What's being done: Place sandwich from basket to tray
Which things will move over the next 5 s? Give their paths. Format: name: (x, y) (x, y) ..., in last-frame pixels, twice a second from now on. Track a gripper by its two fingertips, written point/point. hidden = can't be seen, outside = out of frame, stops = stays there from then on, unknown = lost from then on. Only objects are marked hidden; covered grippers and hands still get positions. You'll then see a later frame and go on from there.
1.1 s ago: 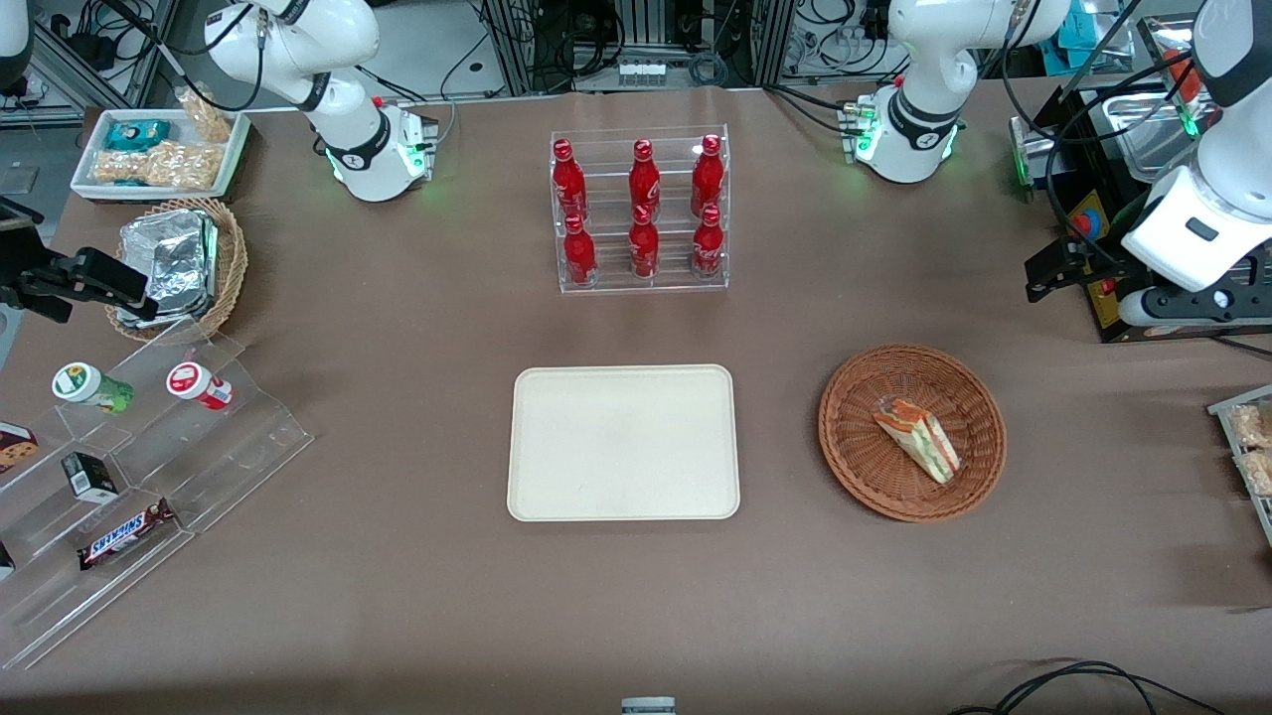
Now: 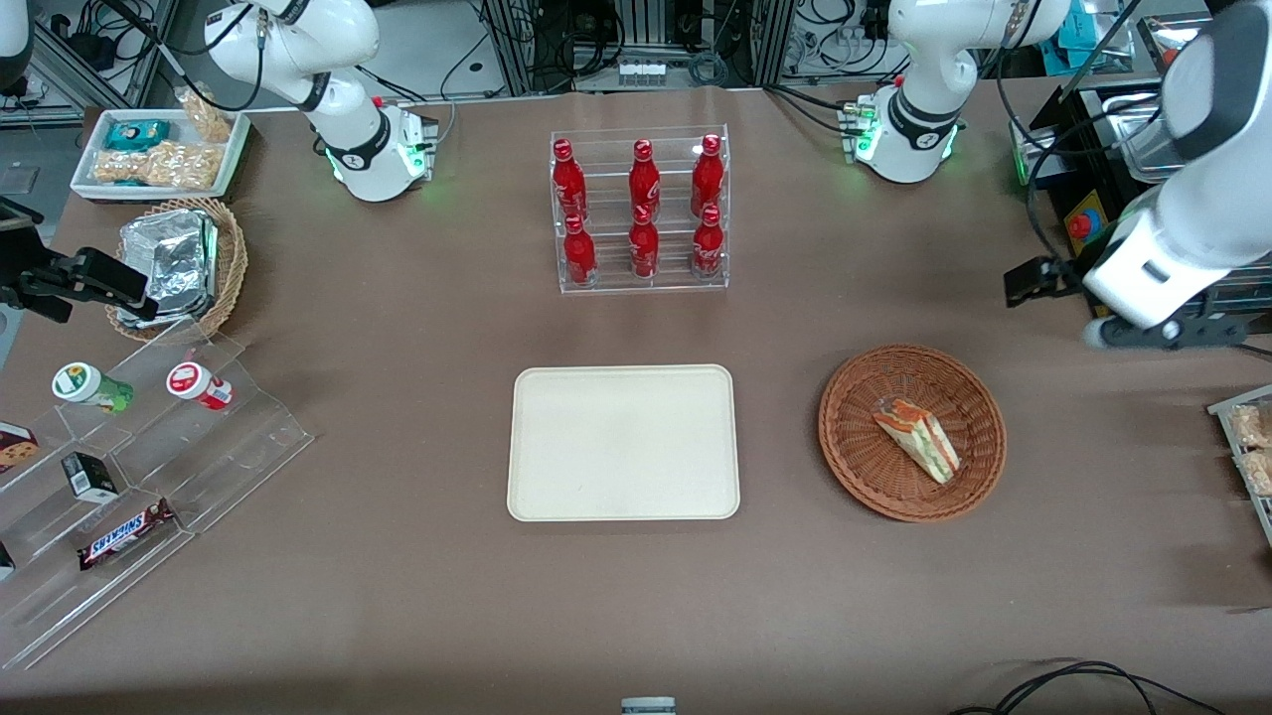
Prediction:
wrapped triangular sandwich: (916, 439) (916, 439) (916, 439) (916, 439) (922, 432) (890, 416) (791, 427) (683, 449) (626, 433) (616, 434) (614, 439)
gripper: (1010, 302)/(1086, 300) (952, 374)/(1016, 364) (915, 421)/(952, 381) (909, 445)/(934, 401) (921, 436)/(931, 418) (916, 419)/(921, 412) (776, 407)/(783, 403) (672, 430)/(680, 428) (621, 404)/(629, 404) (613, 411)/(620, 411) (611, 417)/(620, 417)

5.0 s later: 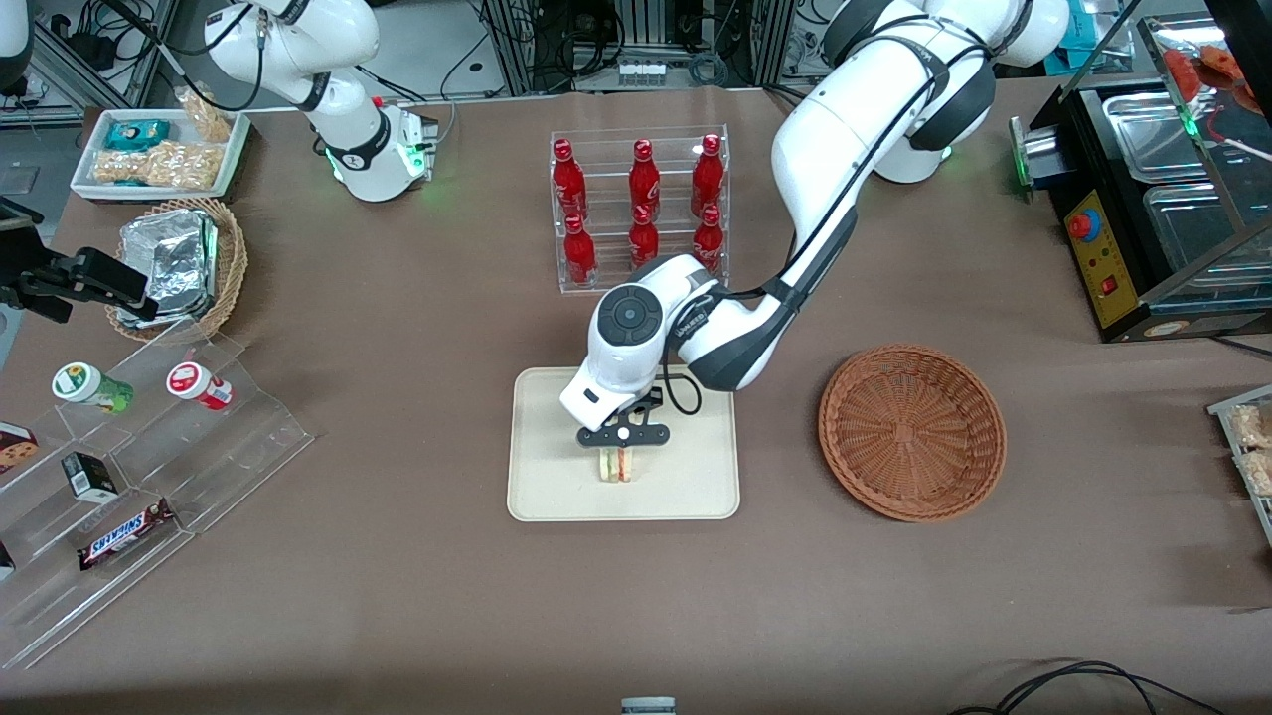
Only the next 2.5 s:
gripper: (611, 417)/(620, 417) (598, 412)/(645, 407) (692, 359)/(763, 342) (829, 385)/(895, 357) (943, 337)/(1016, 316) (1023, 297)/(1103, 291)

